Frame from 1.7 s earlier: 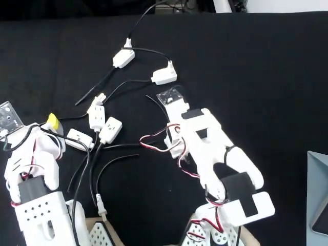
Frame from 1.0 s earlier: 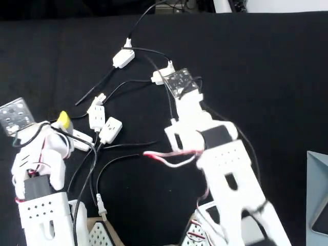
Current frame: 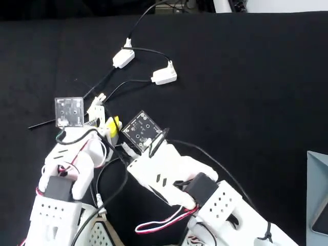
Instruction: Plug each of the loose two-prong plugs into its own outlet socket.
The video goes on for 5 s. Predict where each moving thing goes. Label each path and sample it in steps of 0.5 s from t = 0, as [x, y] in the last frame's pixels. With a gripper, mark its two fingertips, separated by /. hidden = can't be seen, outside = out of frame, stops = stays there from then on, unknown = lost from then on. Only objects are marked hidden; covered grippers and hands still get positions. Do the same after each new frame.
white two-prong plug with black cord: [130, 150] [135, 150] [139, 150] [145, 147] [154, 141] stops
white outlet socket with black cord: hidden [79, 140] [79, 140] hidden hidden [79, 140] [76, 137] stops
left gripper: [99, 118]/[117, 116] [110, 125]/[129, 128] [115, 128]/[136, 136] [104, 123]/[124, 128] [85, 113]/[102, 113] [90, 107]/[109, 106] [88, 111]/[105, 111] [86, 114]/[102, 114] stops
right gripper: [132, 155]/[137, 150] [135, 154]/[140, 149] [137, 153]/[142, 147] [143, 149]/[149, 144] [152, 143]/[158, 139] stops

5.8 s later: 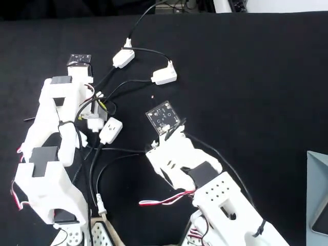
white two-prong plug with black cord: [155, 144] [155, 144] [158, 142] [186, 133] hidden [186, 125] [190, 125] [196, 125] [197, 124] [198, 124] [185, 125]
white outlet socket with black cord: [95, 119] [92, 119] [87, 113] [121, 126] [141, 132] [142, 133] [142, 133] [142, 133] [145, 135] [150, 137] [150, 137]
left gripper: [83, 116]/[104, 116] [83, 117]/[104, 116] [79, 108]/[97, 108] [115, 116]/[136, 120] [133, 125]/[153, 133] [112, 122]/[131, 128] [110, 123]/[129, 129] [132, 129]/[150, 140] [134, 131]/[149, 142] [136, 131]/[151, 142] [110, 122]/[125, 128]
right gripper: [152, 146]/[158, 142] [152, 146]/[158, 142] [155, 145]/[161, 140] [191, 135]/[198, 132] [202, 133]/[209, 132] [191, 130]/[198, 127] [187, 127]/[194, 125] [194, 127]/[201, 125] [194, 127]/[202, 125] [196, 127]/[203, 125] [182, 128]/[189, 125]

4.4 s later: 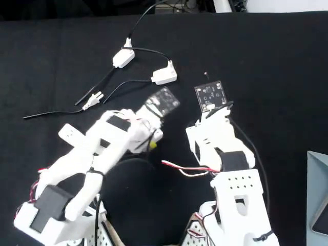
white two-prong plug with black cord: [198, 124] [192, 125] [163, 127] [154, 128] [155, 125] [158, 124] [158, 126] [158, 126] [158, 126] [160, 129] [161, 129]
left gripper: [139, 134]/[154, 147] [118, 122]/[134, 128] [86, 124]/[99, 125] [85, 124]/[95, 123] [85, 124]/[95, 123] [85, 124]/[95, 123] [85, 124]/[95, 123] [85, 124]/[96, 123] [90, 124]/[107, 125] [116, 127]/[135, 134] [142, 126]/[158, 137]
right gripper: [196, 127]/[203, 125] [189, 127]/[196, 125] [160, 130]/[167, 126] [152, 131]/[158, 127] [153, 128]/[159, 124] [155, 127]/[162, 124] [156, 128]/[162, 125] [155, 129]/[163, 125] [160, 130]/[171, 125] [190, 138]/[202, 134] [216, 137]/[228, 137]

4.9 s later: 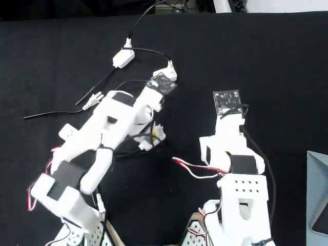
white two-prong plug with black cord: [160, 130] [165, 127] [165, 126] [167, 126] [173, 78] hidden [159, 65] stops
white outlet socket with black cord: [152, 138] [155, 133] [155, 132] [155, 132] hidden hidden [148, 65] stops
left gripper: [141, 127]/[156, 137] [148, 124]/[164, 136] [149, 124]/[164, 135] [151, 124]/[165, 136] [154, 85]/[169, 94] [140, 58]/[156, 65] [132, 48]/[151, 50] [109, 61]/[127, 64] [85, 78]/[101, 83] [86, 85]/[99, 91] [88, 92]/[97, 98]

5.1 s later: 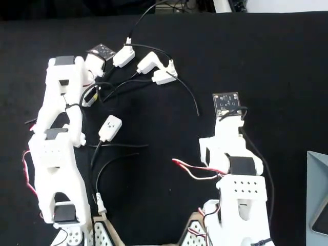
white two-prong plug with black cord: [91, 99] hidden hidden [154, 152] [154, 152] [154, 152] [154, 152] [154, 152] hidden hidden hidden
left gripper: [88, 93]/[96, 100] [114, 113]/[119, 120] [140, 133]/[142, 140] [143, 134]/[146, 144] [115, 112]/[122, 117] [77, 115]/[84, 115] [64, 137]/[70, 138] [63, 148]/[69, 147] stops
right gripper: [216, 139]/[227, 139] [220, 138]/[231, 138] [225, 137]/[236, 137] [225, 137]/[237, 137] [213, 142]/[224, 140] [184, 155]/[193, 147] [160, 162]/[166, 151] [149, 160]/[154, 149] [148, 158]/[152, 149] [147, 156]/[151, 148] [147, 155]/[151, 148]

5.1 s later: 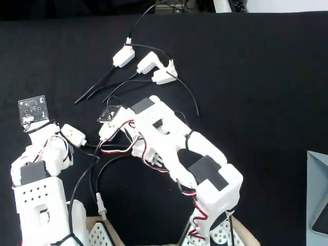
white two-prong plug with black cord: hidden hidden hidden [140, 133] [141, 135] [138, 145] [138, 145] [139, 145] [145, 145] [164, 133] [170, 132]
left gripper: [63, 149]/[69, 148] [63, 149]/[69, 148] [63, 147]/[69, 146] [62, 145]/[68, 144] [82, 117]/[88, 117] [106, 111]/[118, 111] [113, 116]/[128, 120] [115, 121]/[132, 129] [107, 122]/[126, 128] [83, 116]/[104, 117] [100, 124]/[119, 128]
right gripper: [147, 154]/[151, 148] [148, 155]/[151, 149] [144, 148]/[148, 142] [141, 141]/[146, 136] [142, 140]/[147, 135] [139, 151]/[145, 145] [139, 149]/[144, 144] [138, 149]/[144, 143] [143, 147]/[148, 142] [162, 135]/[168, 131] [167, 135]/[173, 131]

